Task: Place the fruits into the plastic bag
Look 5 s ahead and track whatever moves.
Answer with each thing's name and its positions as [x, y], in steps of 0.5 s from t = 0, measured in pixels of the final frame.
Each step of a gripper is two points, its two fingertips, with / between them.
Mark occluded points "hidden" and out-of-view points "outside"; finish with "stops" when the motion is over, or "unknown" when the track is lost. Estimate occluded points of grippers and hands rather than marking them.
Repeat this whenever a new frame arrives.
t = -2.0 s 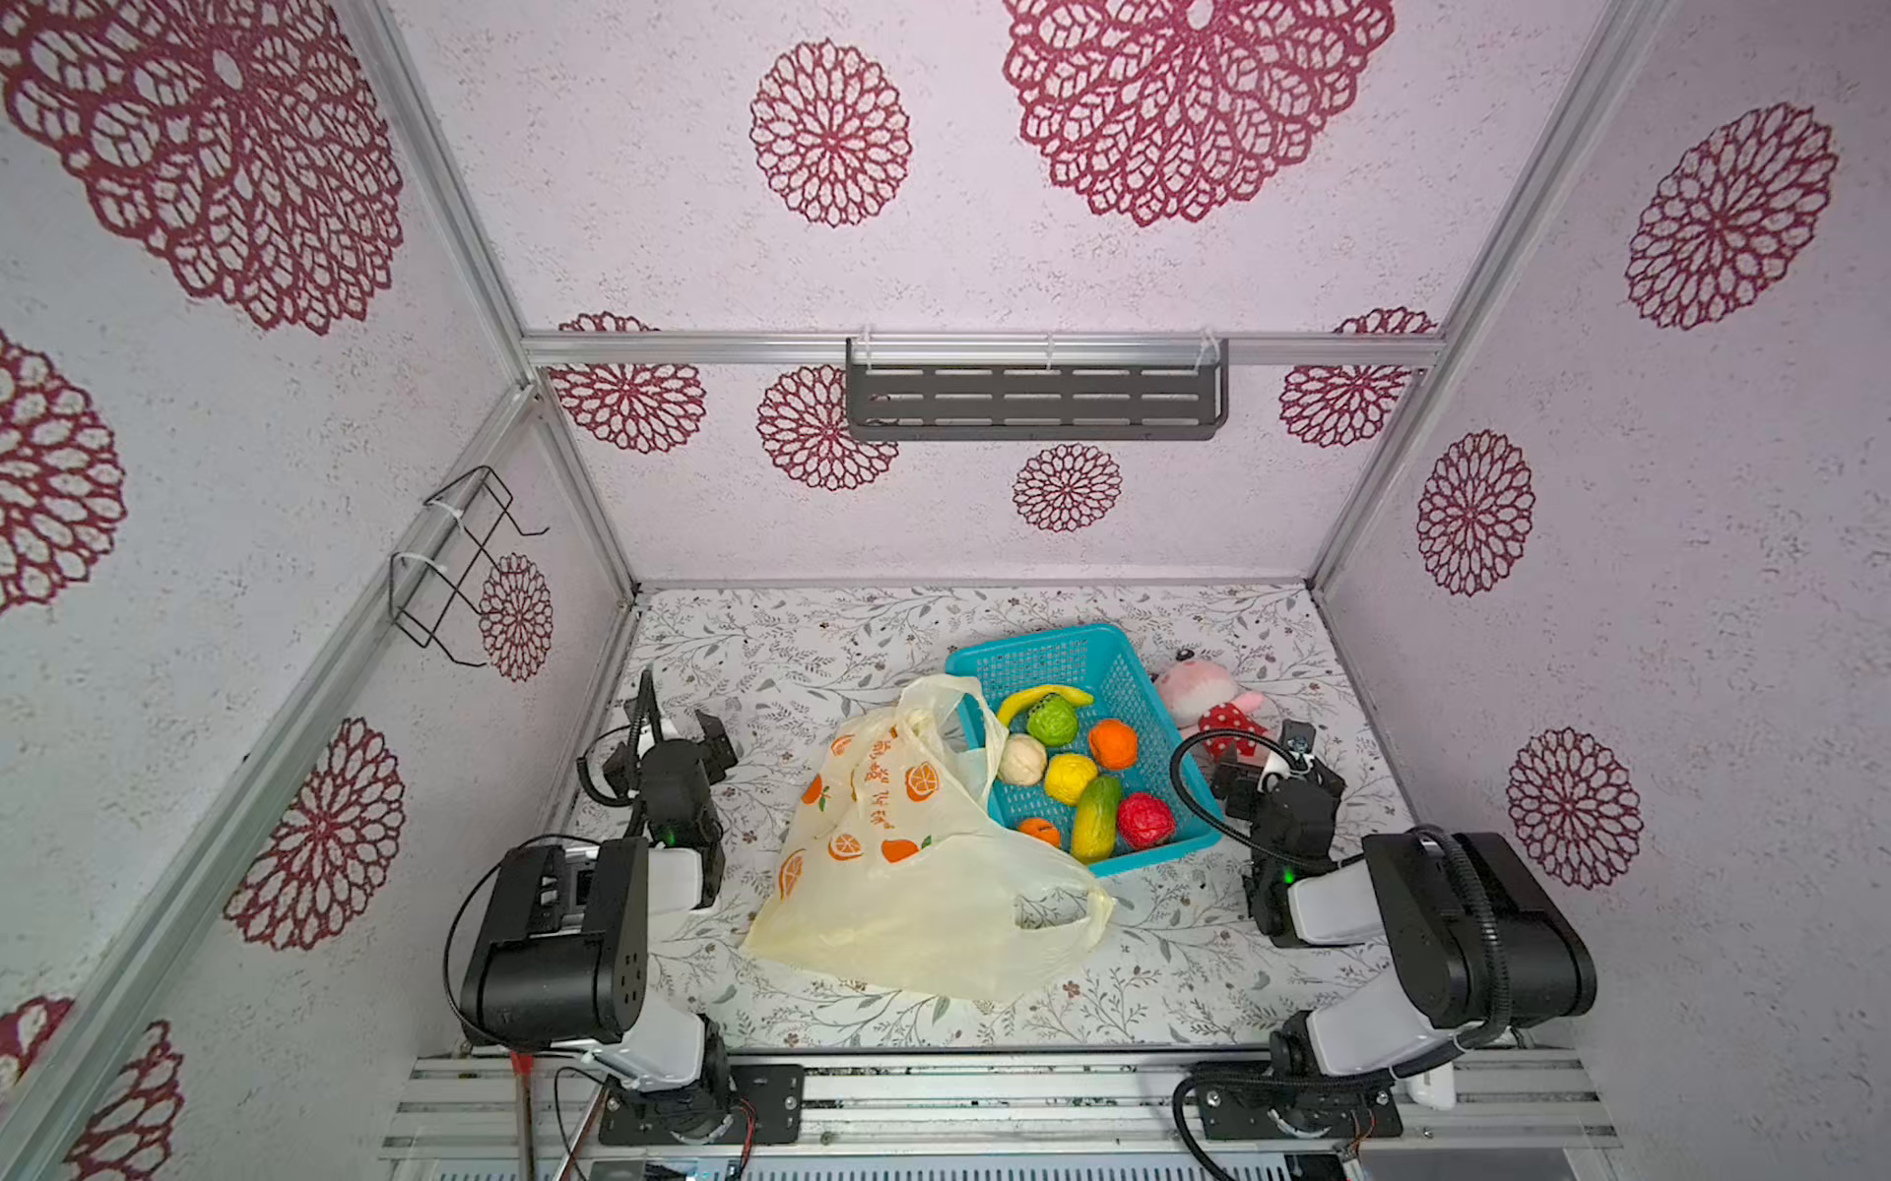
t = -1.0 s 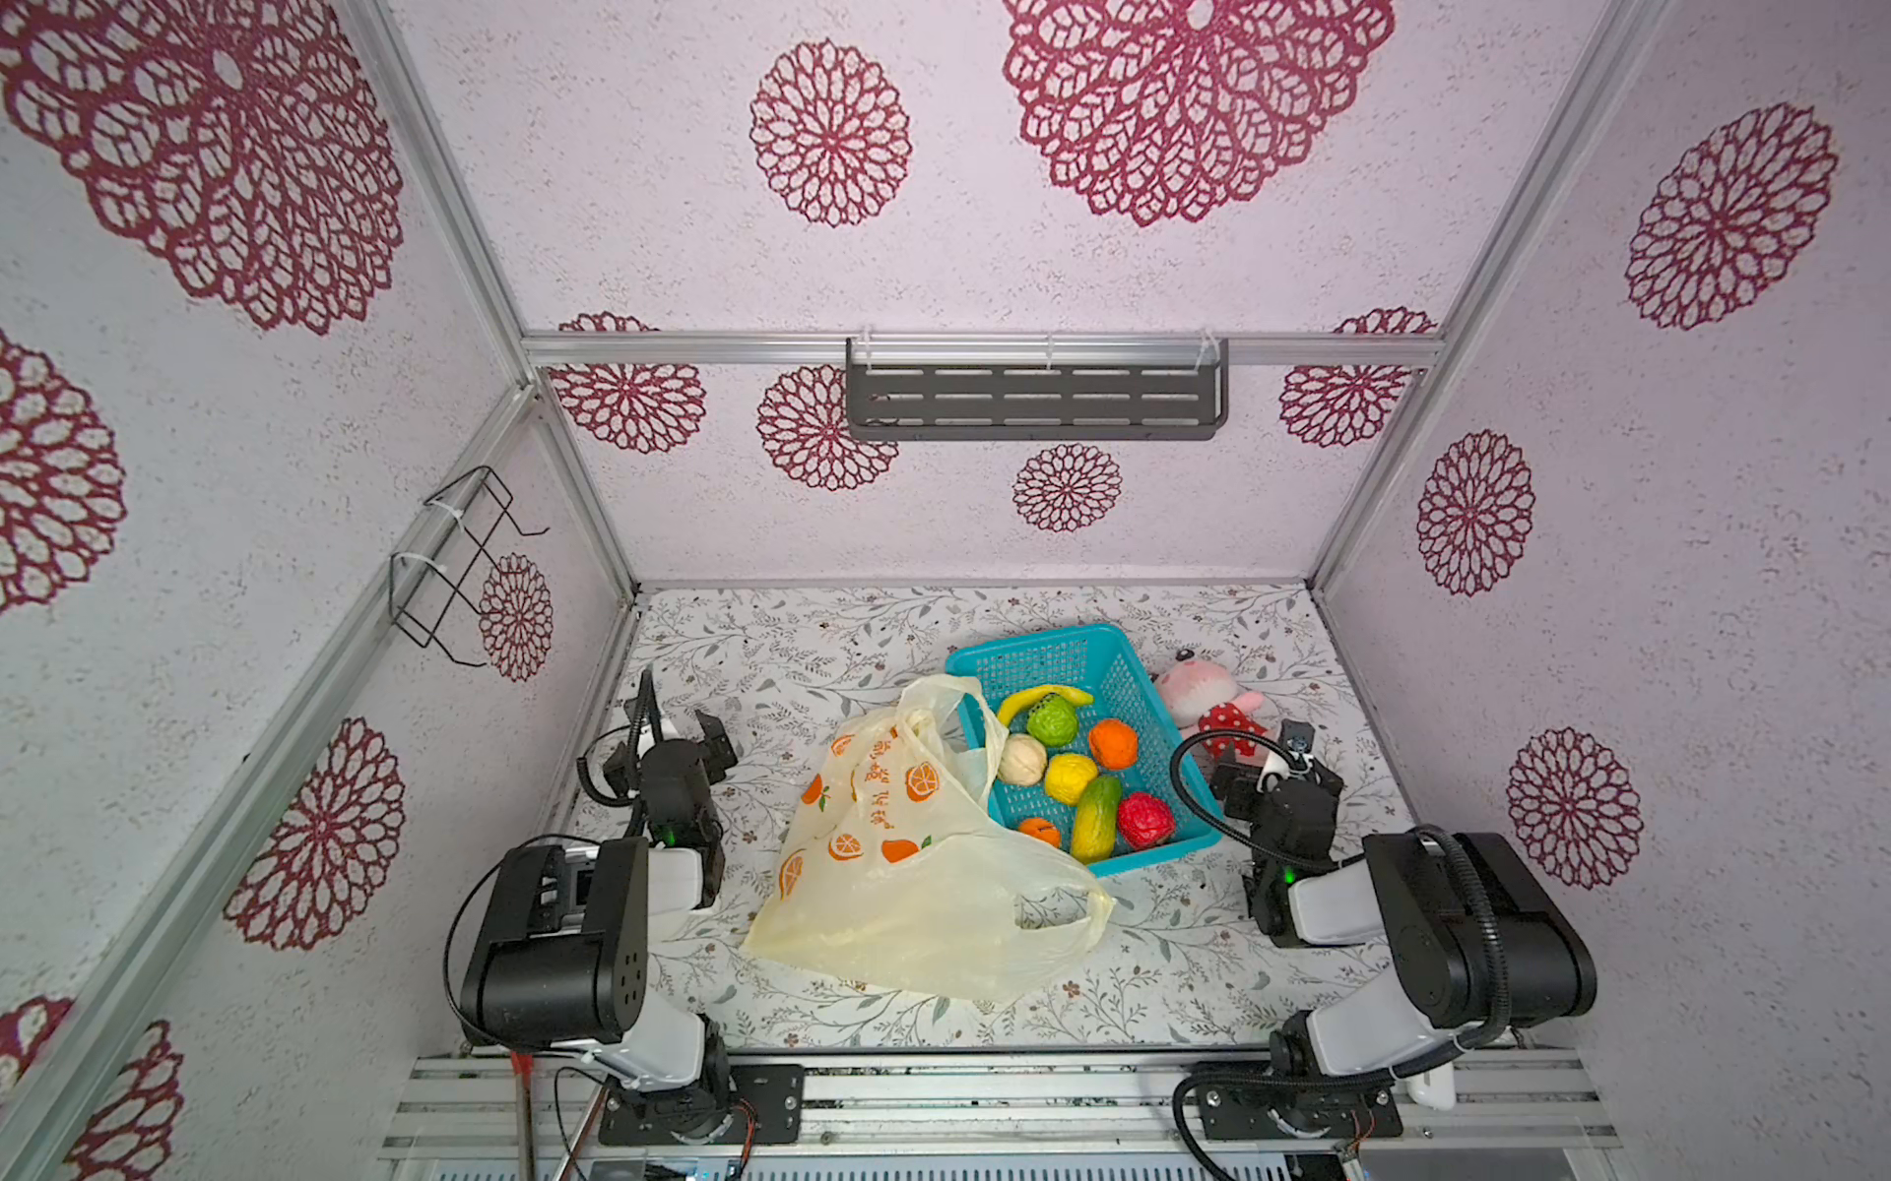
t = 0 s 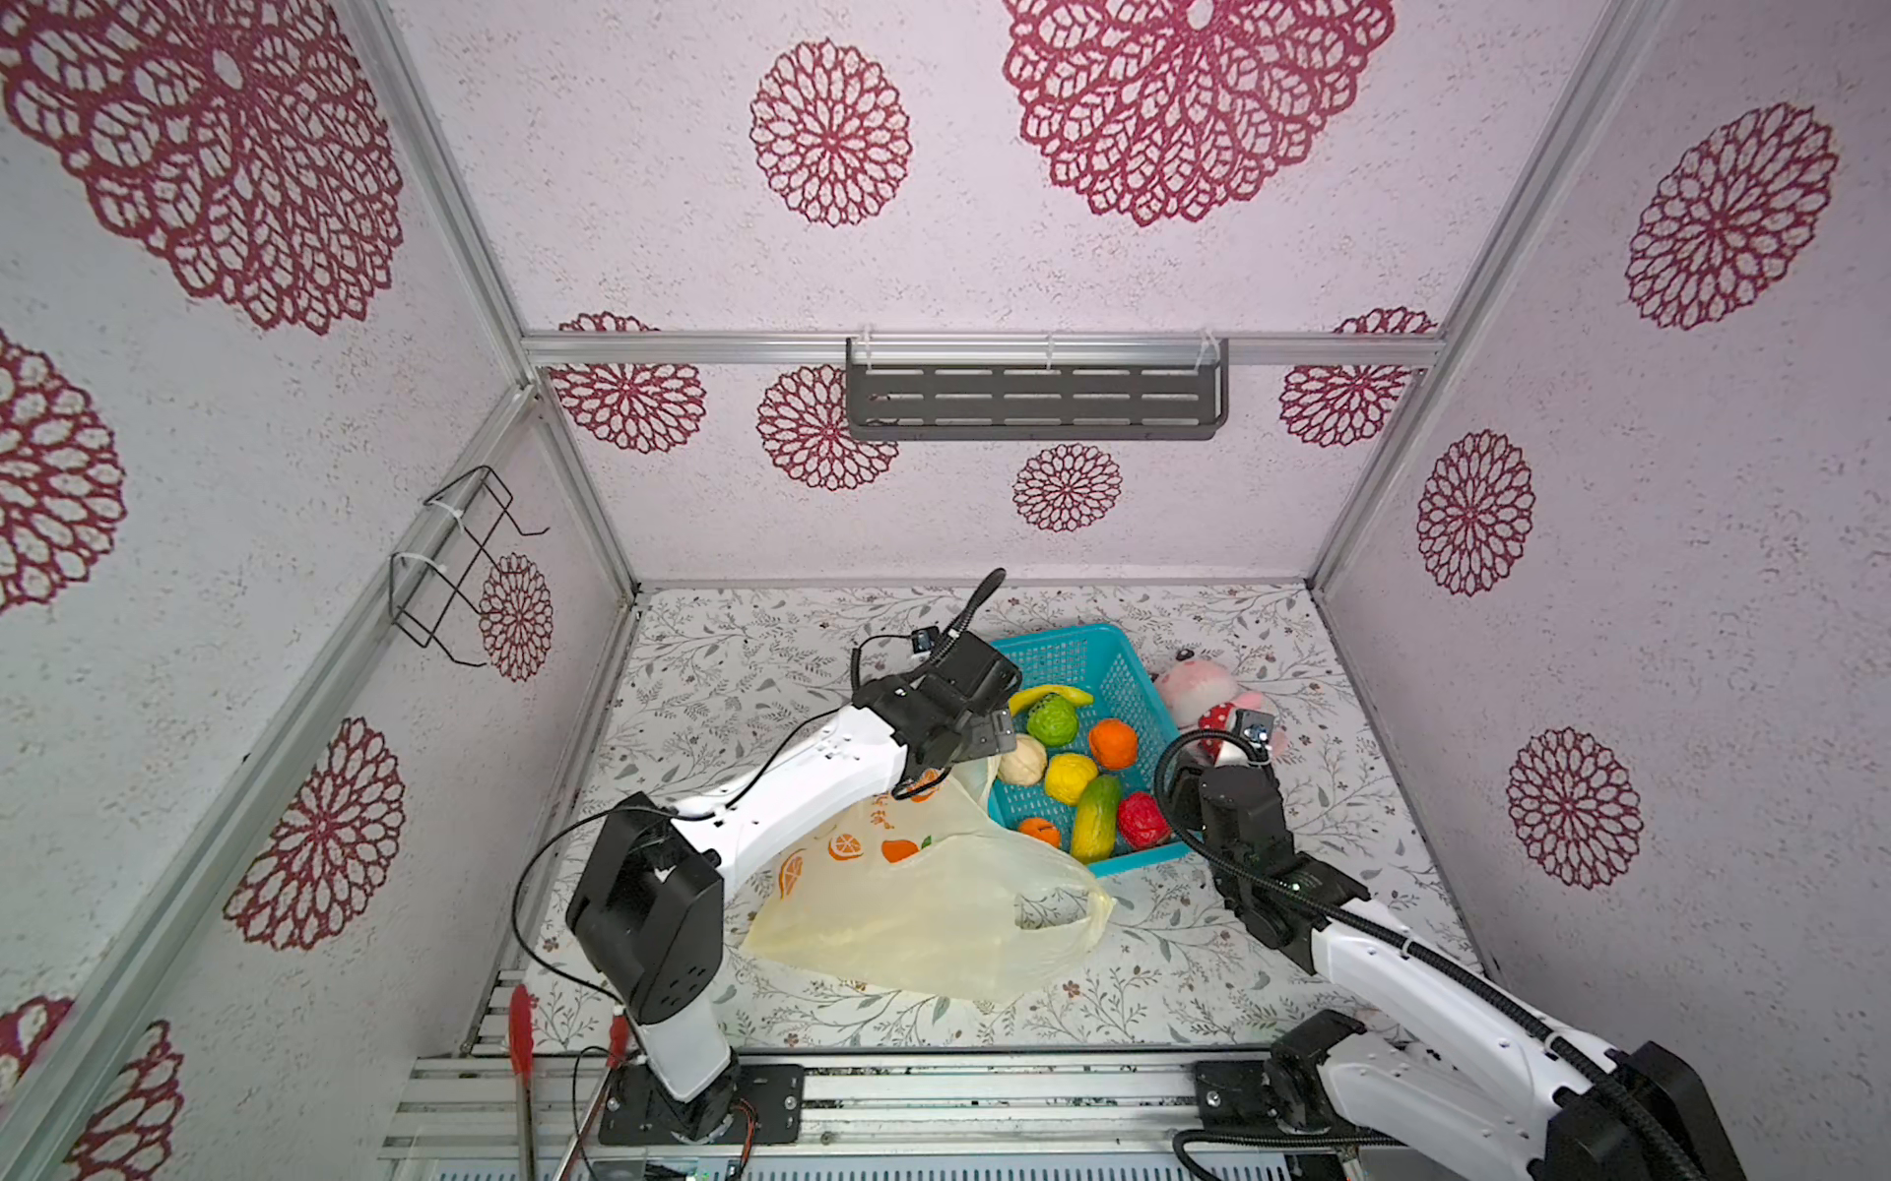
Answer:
cream plastic bag with orange print: [916, 862] [904, 877] [904, 877] [901, 889] [919, 769] [909, 740] [927, 700] [967, 763] [978, 791] stops
robot's left gripper: [917, 740]/[991, 722] [900, 772]/[969, 758] [898, 782]/[958, 772] [931, 803]/[934, 802] [916, 696]/[917, 695] [904, 676]/[905, 675] [911, 596]/[912, 595] [957, 677]/[958, 675] [952, 695]/[953, 693] [955, 688]/[956, 687] [940, 703]/[941, 702]
robot's right gripper: [1181, 755]/[1234, 767] [1182, 776]/[1235, 785] [1177, 779]/[1229, 787] [1175, 781]/[1226, 789] [1155, 730]/[1206, 735] [1088, 731]/[1133, 724] [1092, 716]/[1133, 711] [1122, 710]/[1166, 715] [1088, 790]/[1131, 793] [1078, 814]/[1116, 818] [1107, 787]/[1117, 788]

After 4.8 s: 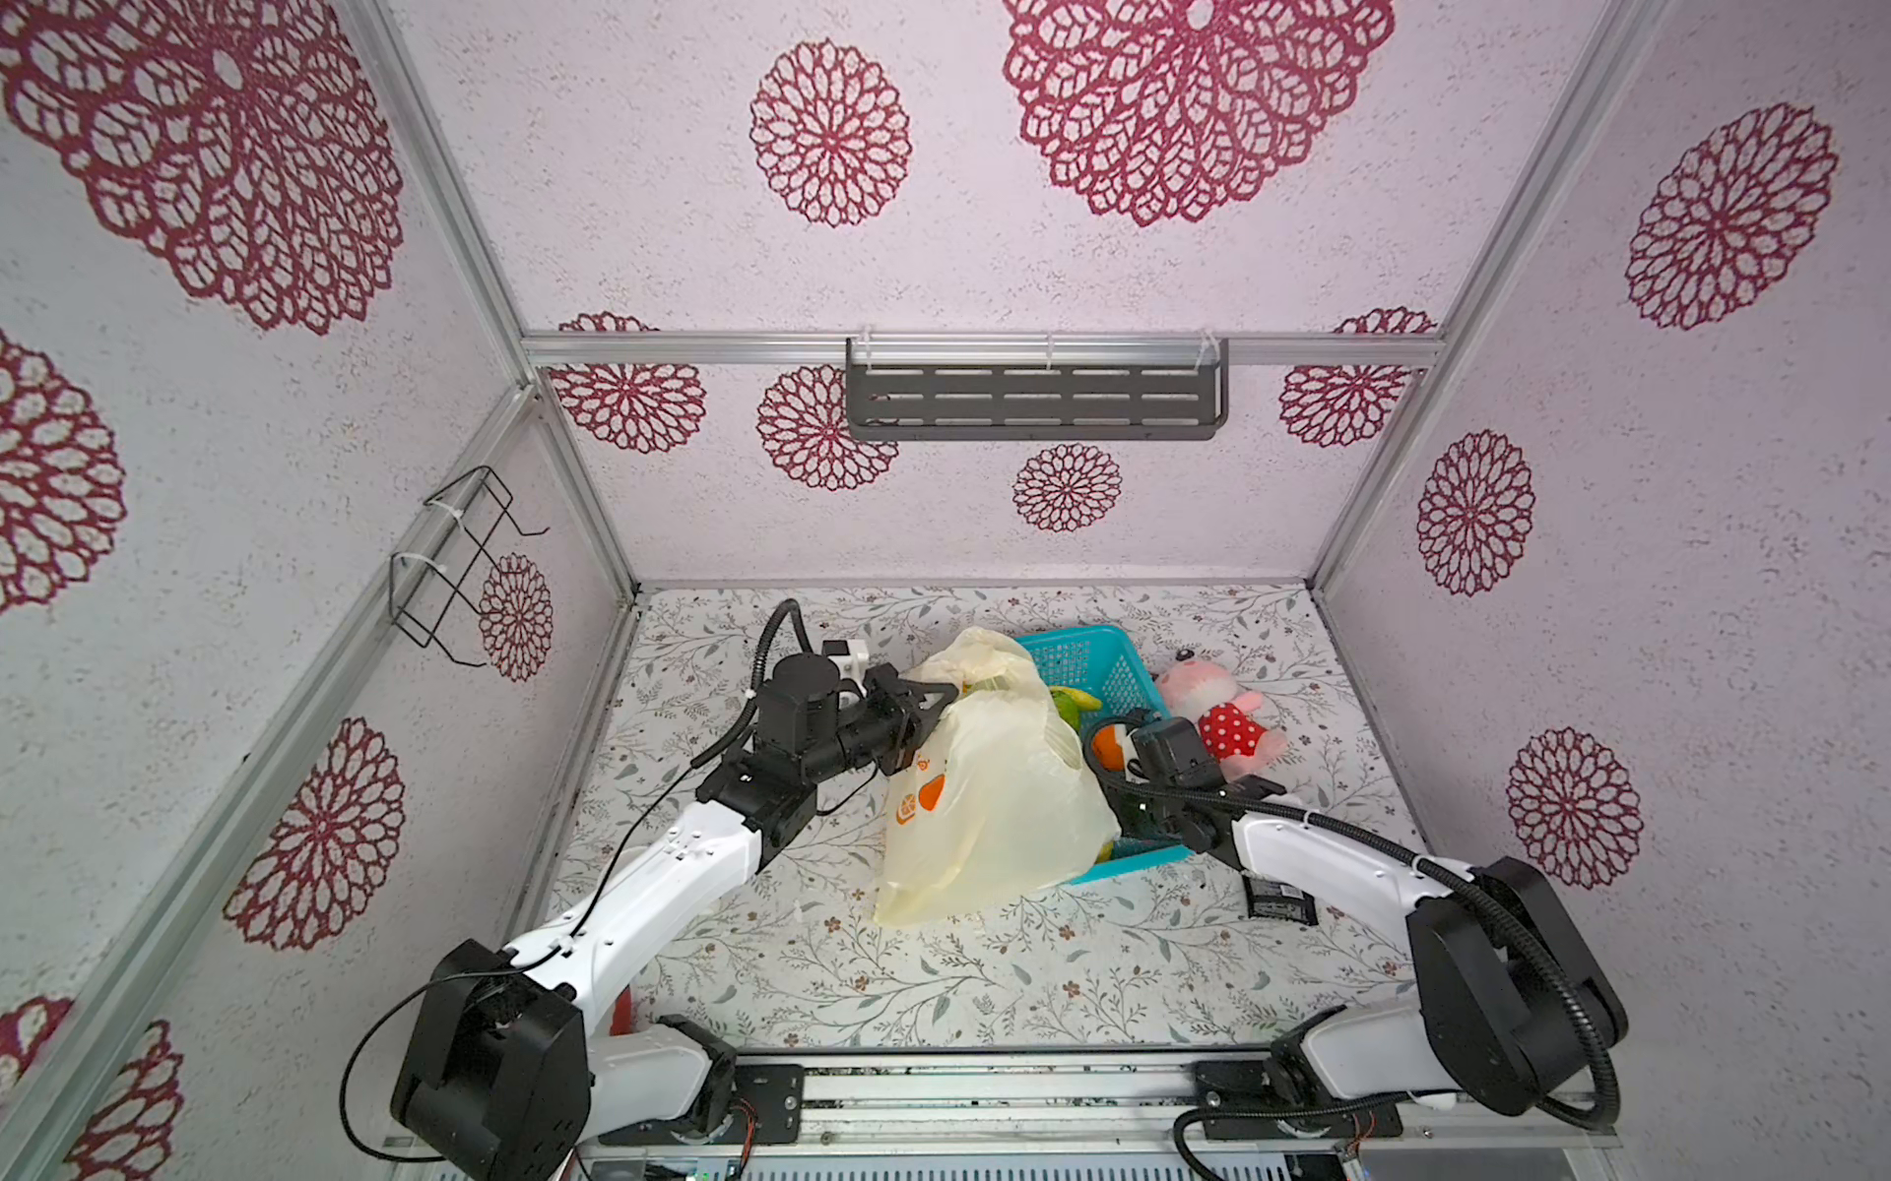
cream plastic bag with orange print: [987, 785] [987, 803] [948, 762] [916, 732] [917, 747] [919, 762] [917, 767] [885, 796] [879, 816] [880, 831] [885, 808]
green-yellow papaya: hidden hidden hidden [1082, 818] [1084, 790] [1087, 761] [1020, 739] hidden hidden [1007, 740] [1025, 716]
robot's left gripper: [954, 692]/[954, 690] [913, 721]/[913, 720] [892, 713]/[893, 712] [894, 705]/[895, 705] [893, 722]/[895, 722] [897, 721]/[898, 720] [912, 723]/[913, 723] [929, 744]/[930, 744] [910, 750]/[912, 750] [889, 763]/[890, 763] [882, 735]/[883, 735]
robot's right gripper: [1091, 807]/[1107, 808] [1111, 753]/[1151, 758] [1138, 724]/[1181, 733] [1078, 783]/[1118, 786] [1068, 826]/[1105, 827] [1078, 776]/[1106, 778] [1007, 729]/[1028, 723] [907, 793]/[924, 781] [935, 784]/[959, 774] [991, 738]/[1016, 727] [1003, 733]/[1023, 718]

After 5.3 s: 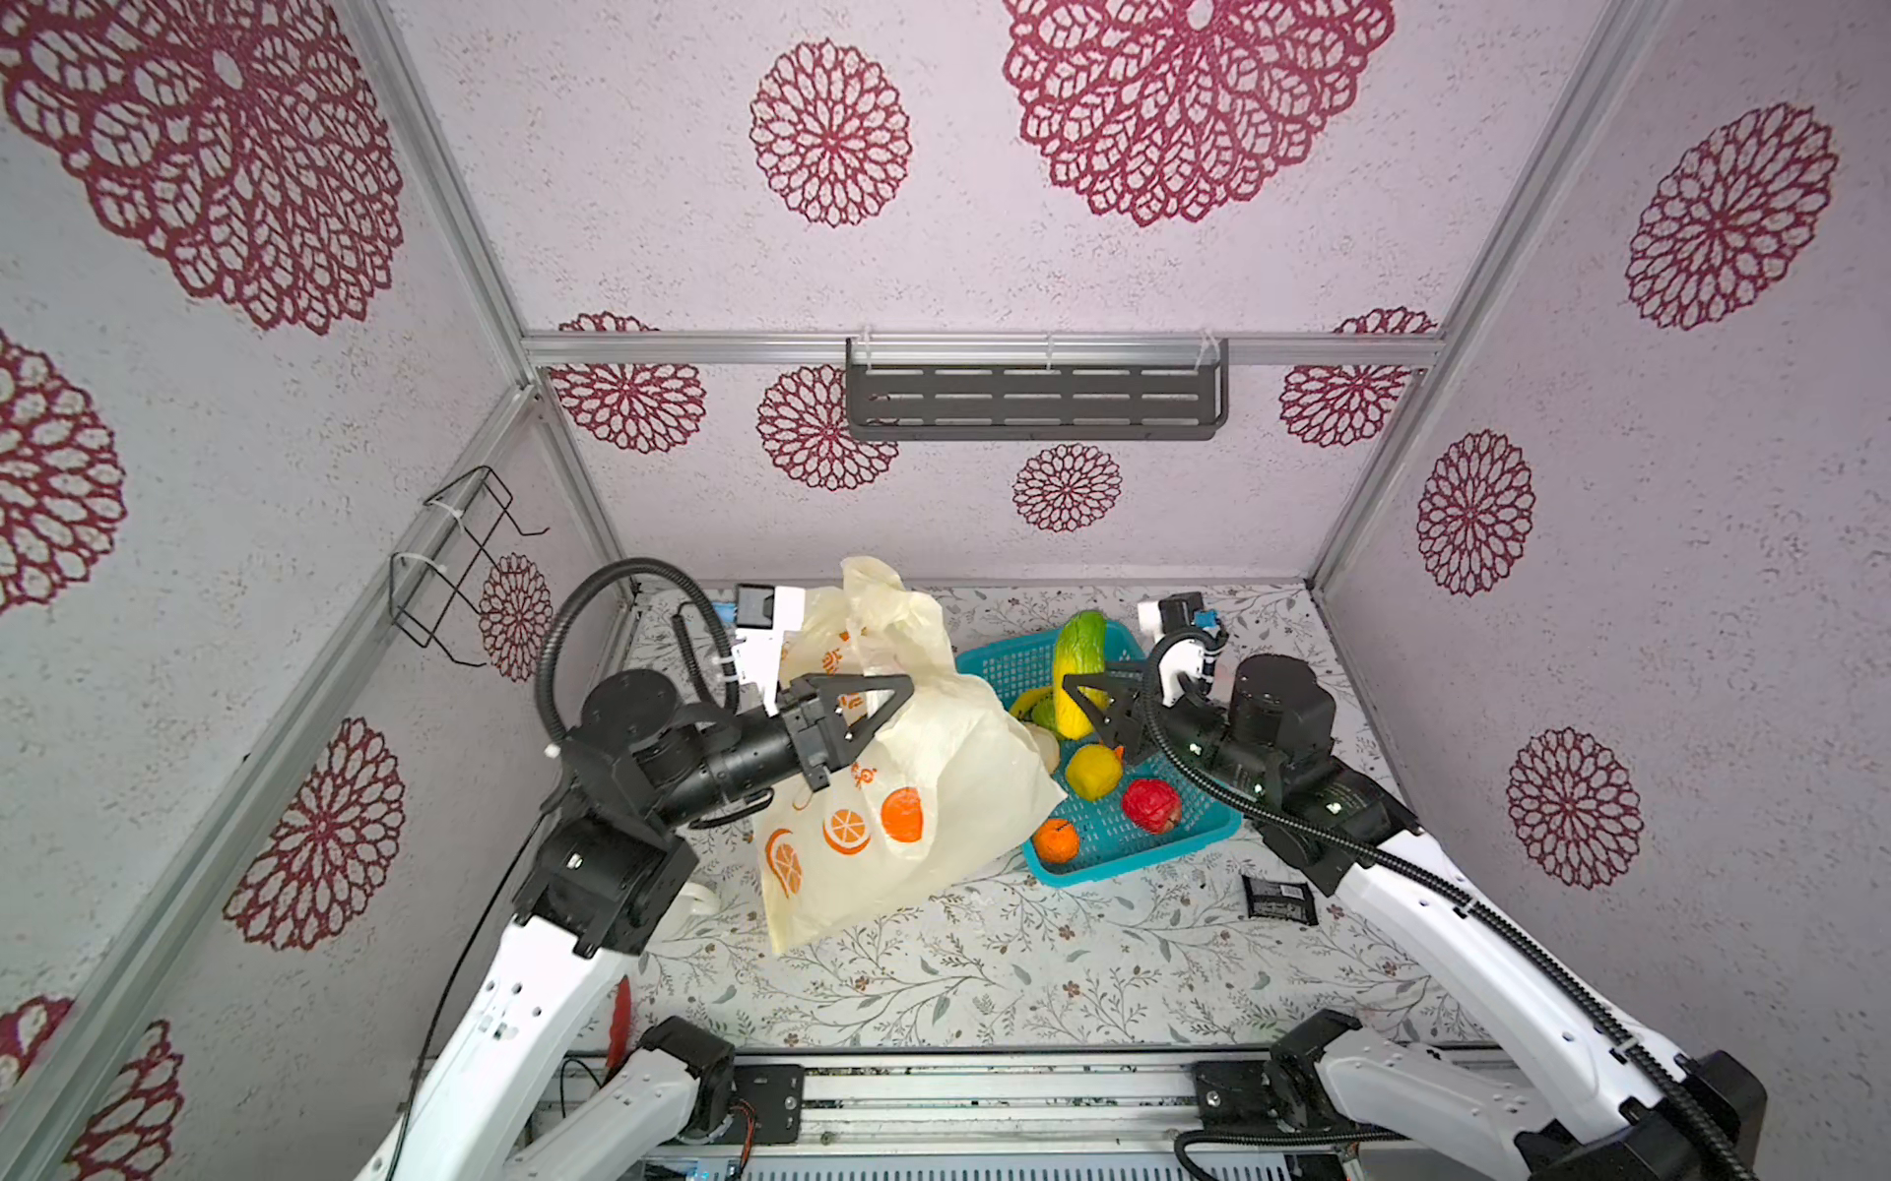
cream plastic bag with orange print: [892, 768] [1013, 759] [1004, 810] [995, 831] [980, 829] [963, 821] [958, 804] [956, 792] [968, 798] [979, 810] [953, 808]
green-yellow papaya: [1078, 673] [1149, 664] [1100, 731] [1061, 766] hidden hidden hidden hidden hidden hidden hidden
robot's left gripper: [912, 685]/[913, 686] [982, 696]/[983, 696] [946, 753]/[947, 754] [933, 755]/[933, 755] [925, 762]/[926, 762] [887, 759]/[888, 759] [850, 781]/[851, 781] [837, 769]/[839, 769] [852, 743]/[854, 743] [861, 729]/[863, 729] [847, 737]/[849, 737]
robot's right gripper: [1066, 679]/[1089, 668] [1134, 665]/[1165, 660] [1083, 736]/[1107, 729] [1047, 789]/[1066, 781] [978, 847]/[994, 837] [966, 806]/[990, 797] [983, 789]/[1009, 780] [956, 780]/[991, 763] [1038, 706]/[1073, 692] [1107, 714]/[1155, 721] [1089, 787]/[1129, 793]

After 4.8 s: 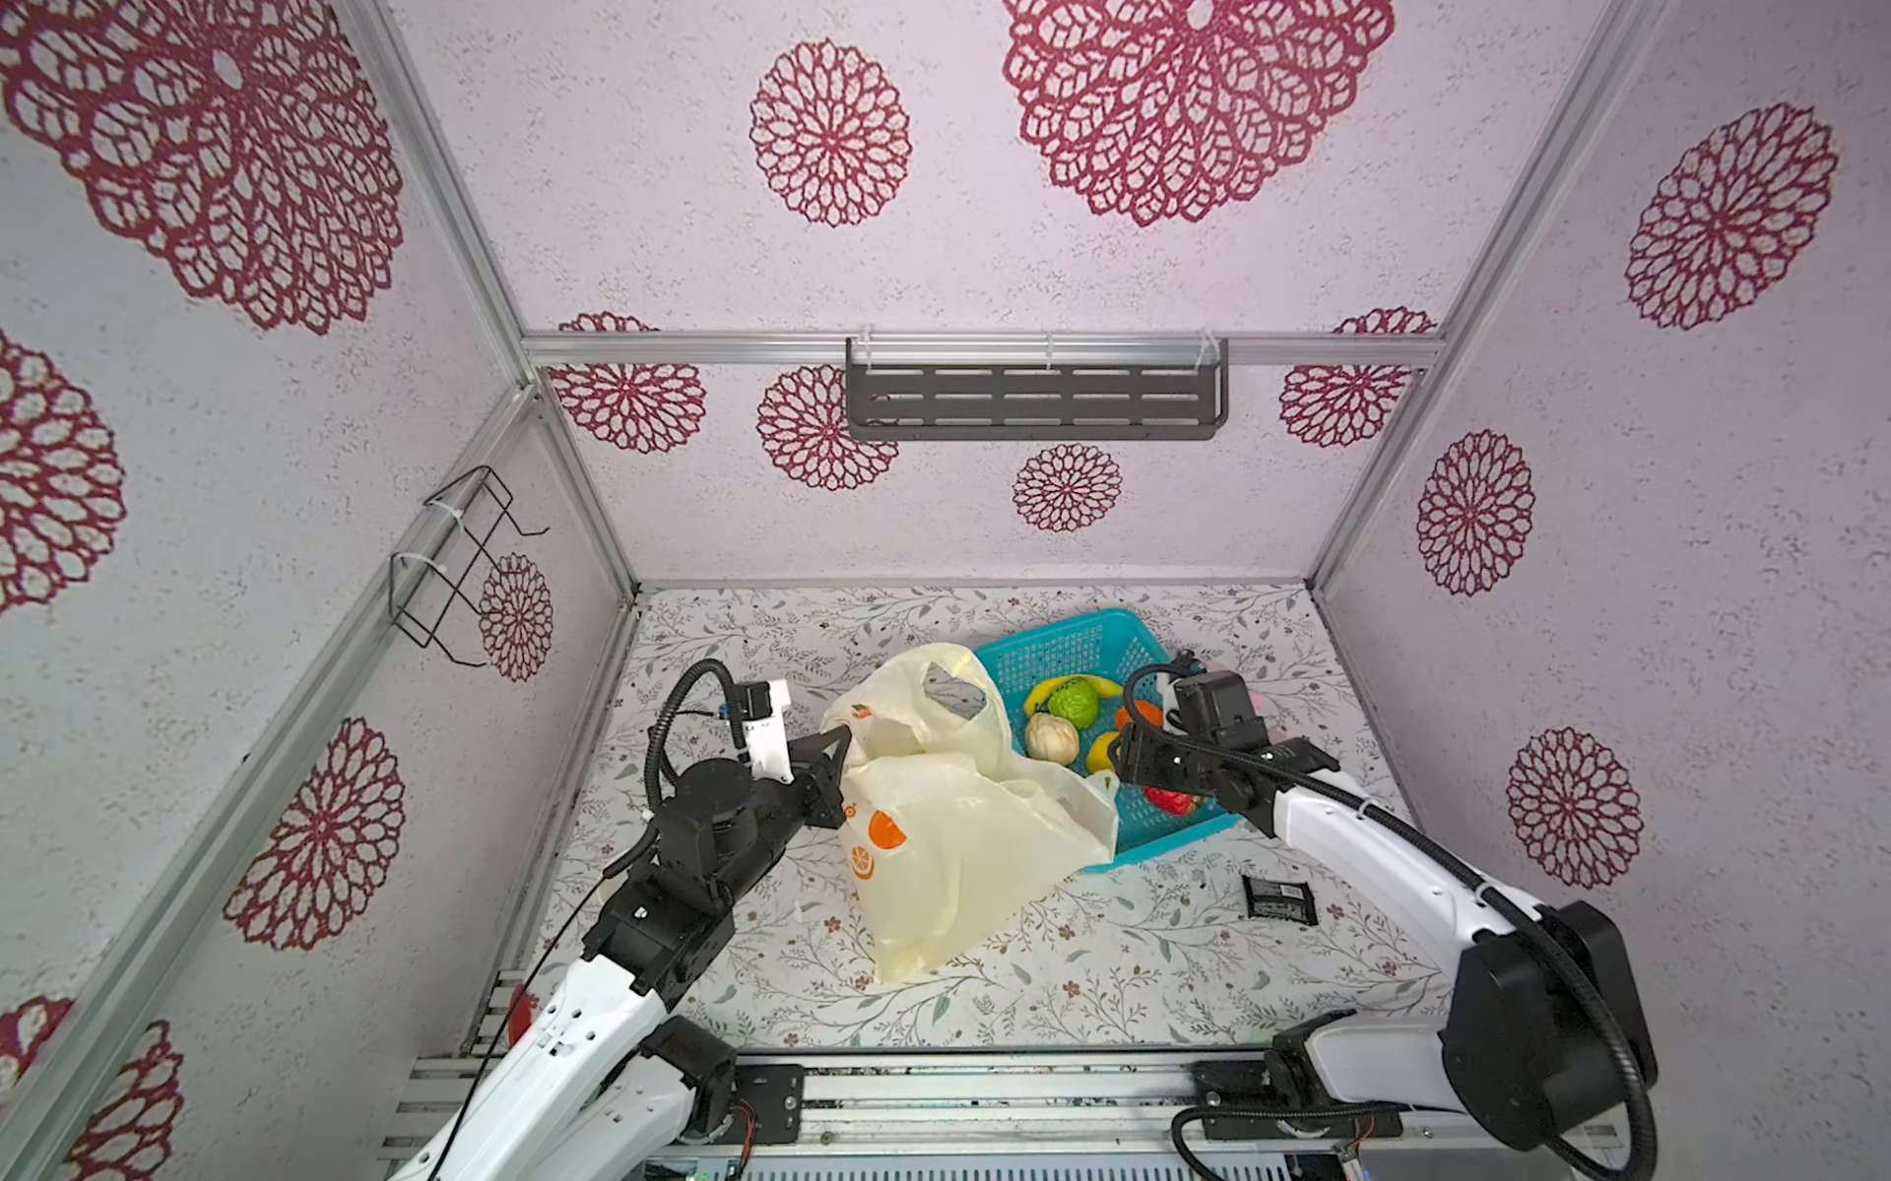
red apple: [1170, 788] hidden hidden [1170, 788] hidden [1170, 788] [1170, 789] [1165, 782] [1139, 736] [1031, 762] hidden
robot's right gripper: [1110, 751]/[1154, 760] [1071, 811]/[1112, 815] [1068, 804]/[1099, 806] [1006, 696]/[1032, 690] [943, 835]/[964, 823] [969, 775]/[1007, 756] [1109, 709]/[1159, 716] [1131, 776]/[1200, 783] [1133, 767]/[1181, 775] [982, 740]/[1015, 727] [956, 869]/[985, 846]

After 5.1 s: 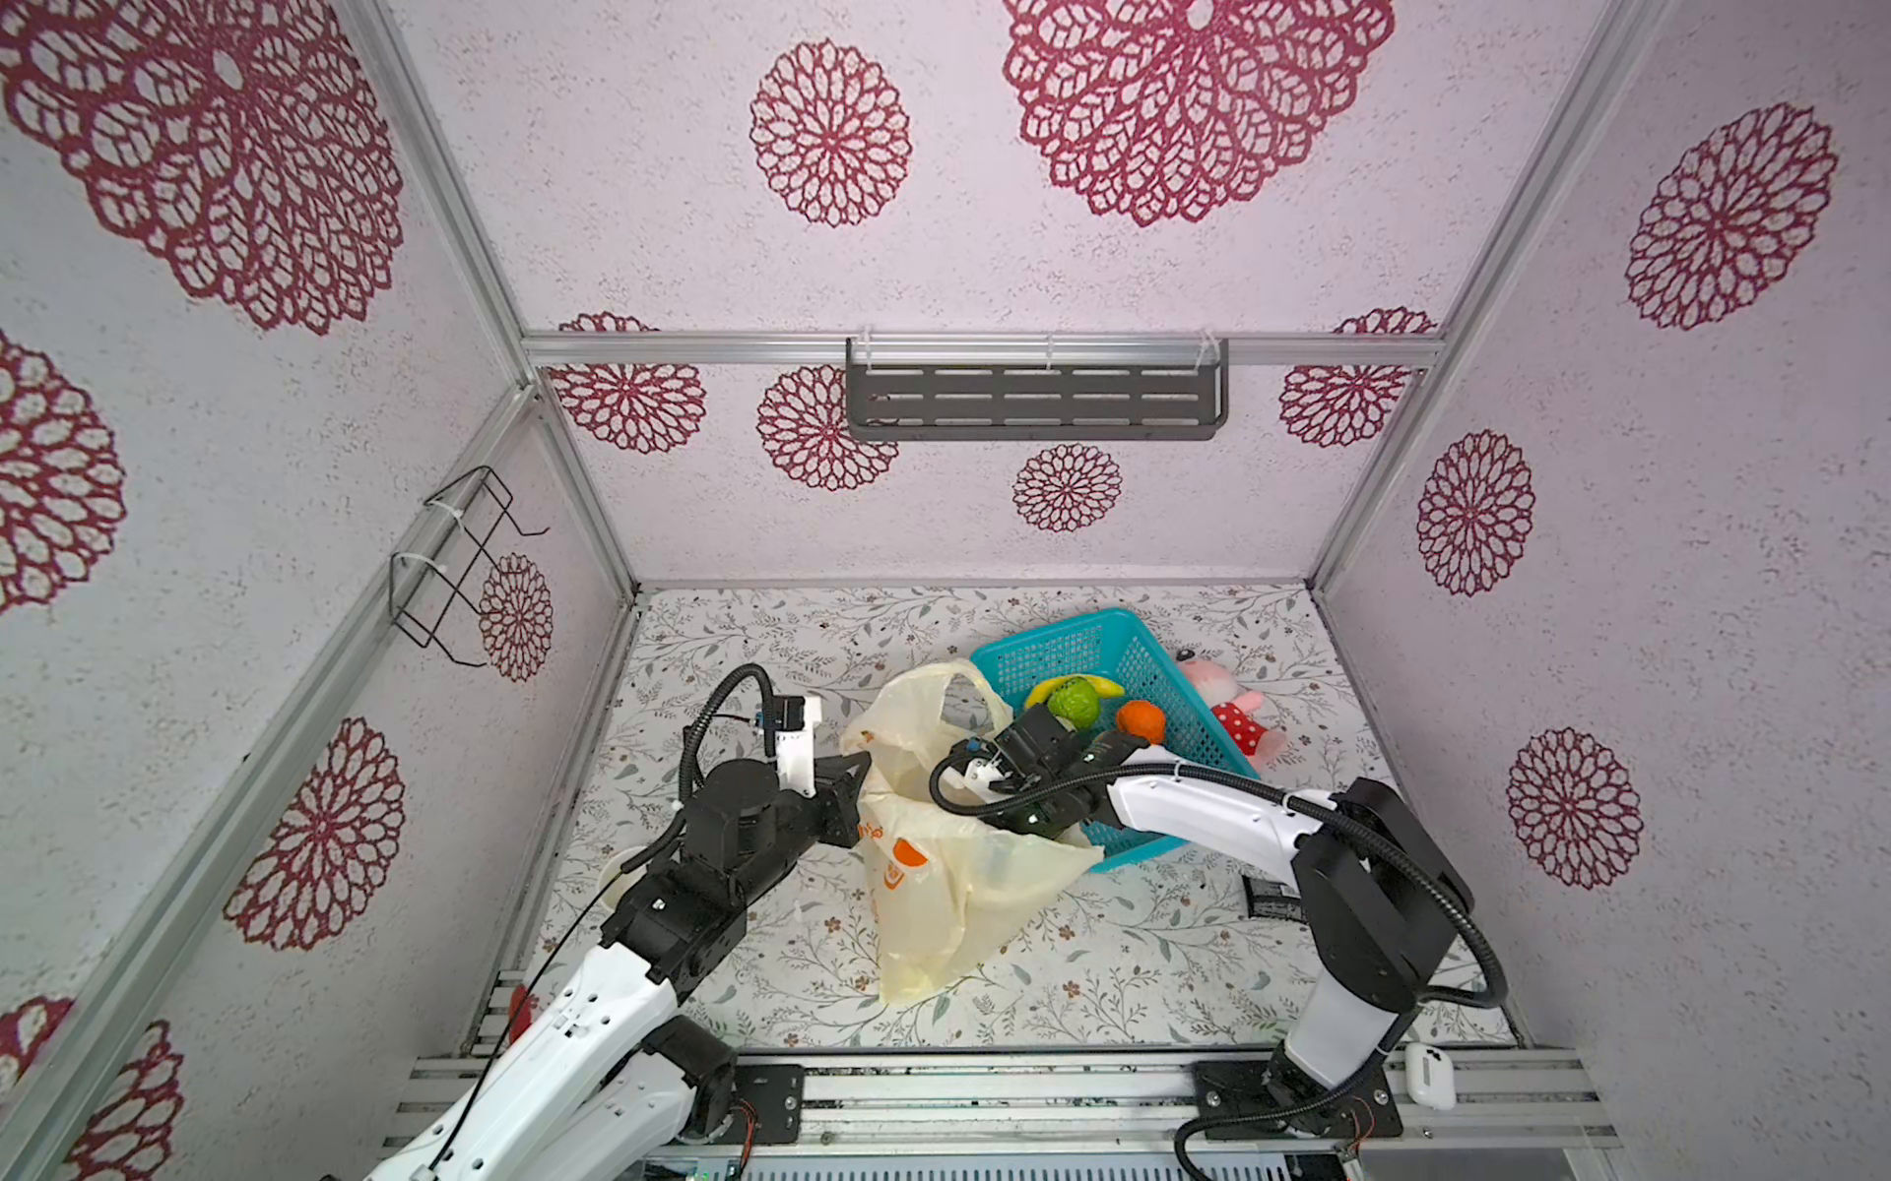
yellow lemon: hidden hidden hidden [1120, 759] hidden [966, 768] hidden hidden hidden hidden hidden
robot's right gripper: [957, 872]/[987, 850] [954, 838]/[997, 805] [1014, 736]/[1072, 717] [1100, 743]/[1158, 754] [1104, 748]/[1142, 757] [1046, 695]/[1073, 692] [969, 870]/[989, 850] [977, 865]/[1018, 831] [1036, 728]/[1094, 717] [1116, 701]/[1170, 713] [1114, 699]/[1149, 707]

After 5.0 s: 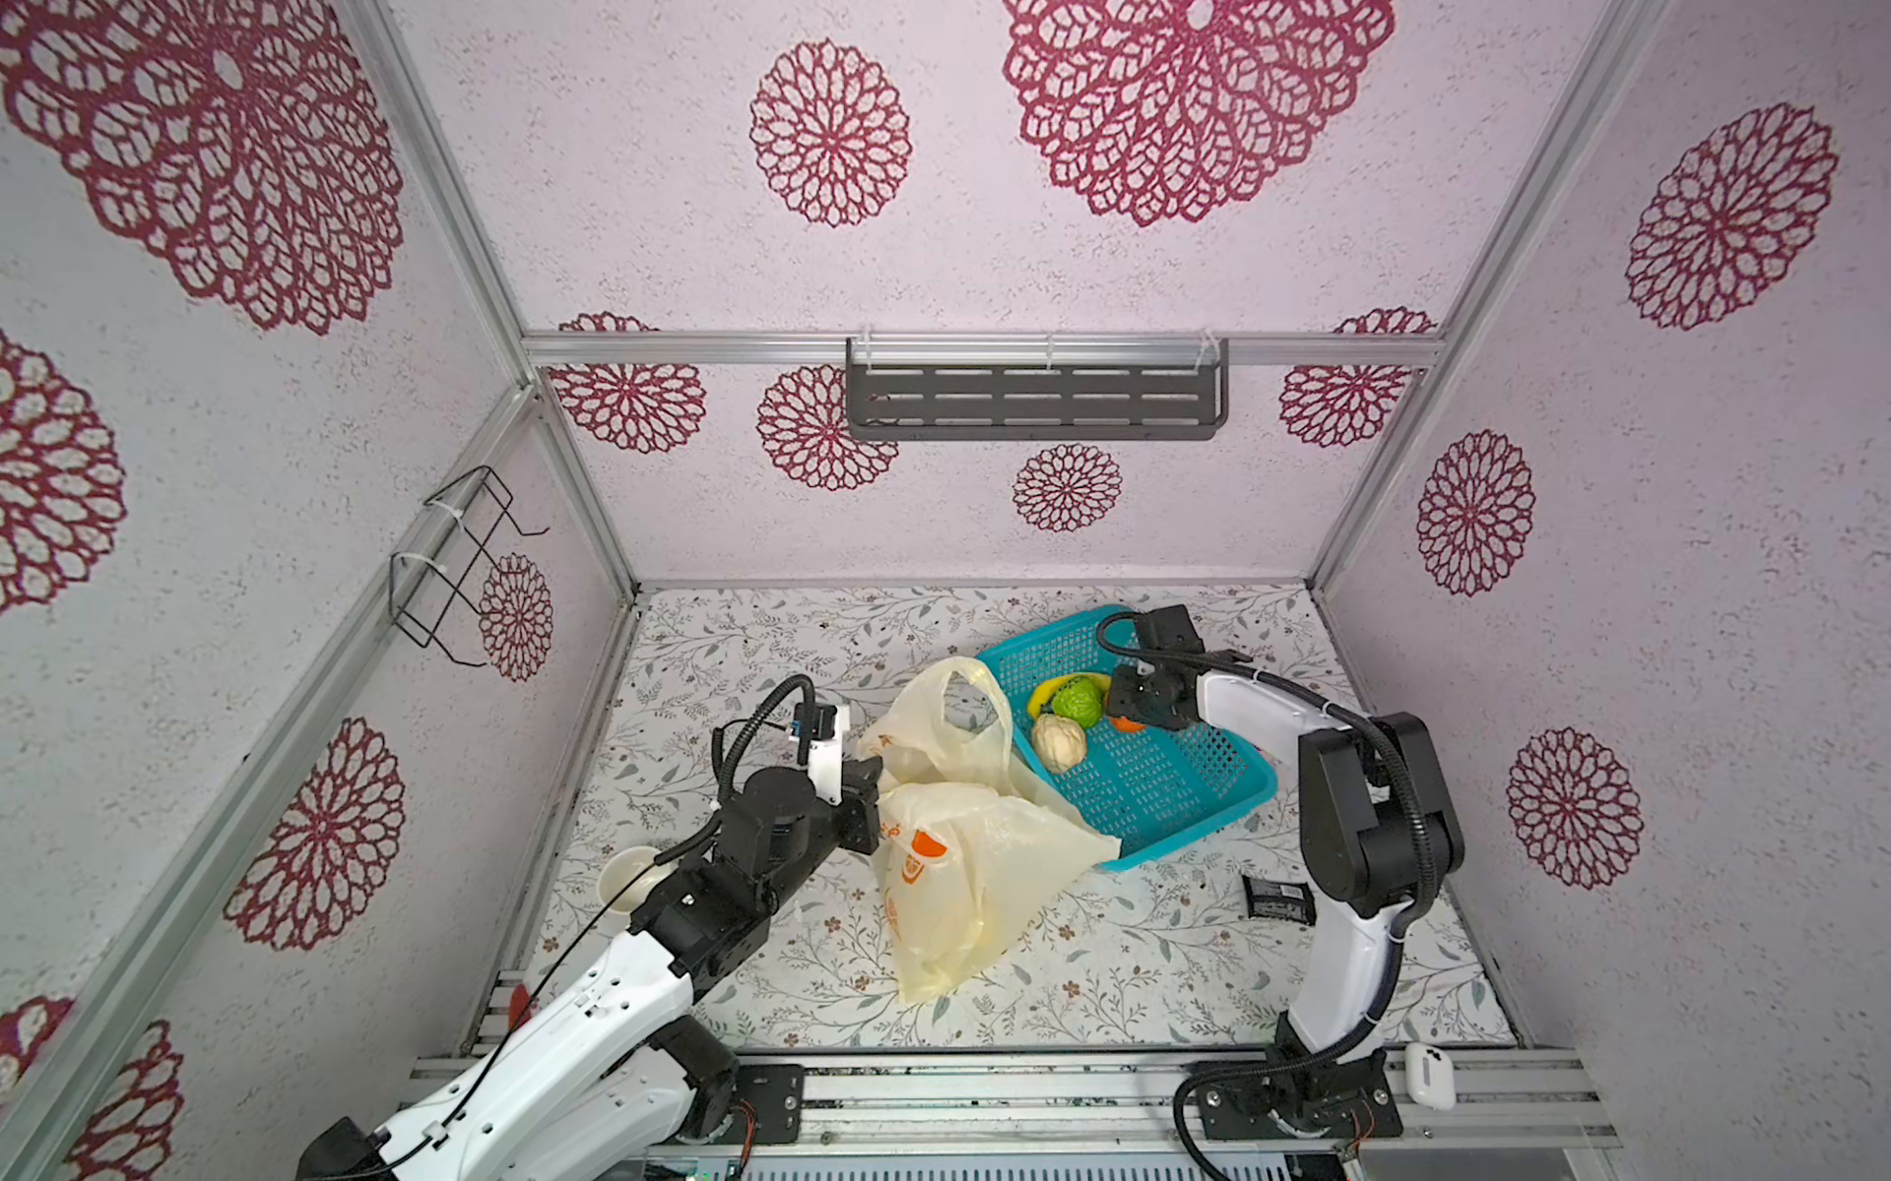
orange: [1132, 715] [1111, 679] hidden hidden hidden hidden hidden hidden hidden hidden hidden
round green fruit: [1078, 700] [1078, 700] [1078, 700] [1078, 700] [1078, 700] [1078, 703] [1091, 707] [1071, 719] [999, 785] hidden hidden
robot's right gripper: [1114, 699]/[1149, 707] [1102, 676]/[1134, 681] [983, 836]/[1008, 825] [987, 814]/[1030, 795] [1054, 717]/[1107, 715] [1056, 681]/[1102, 690] [1070, 707]/[1099, 712] [1077, 686]/[1106, 688] [950, 827]/[974, 813] [931, 857]/[955, 838] [953, 804]/[994, 782]

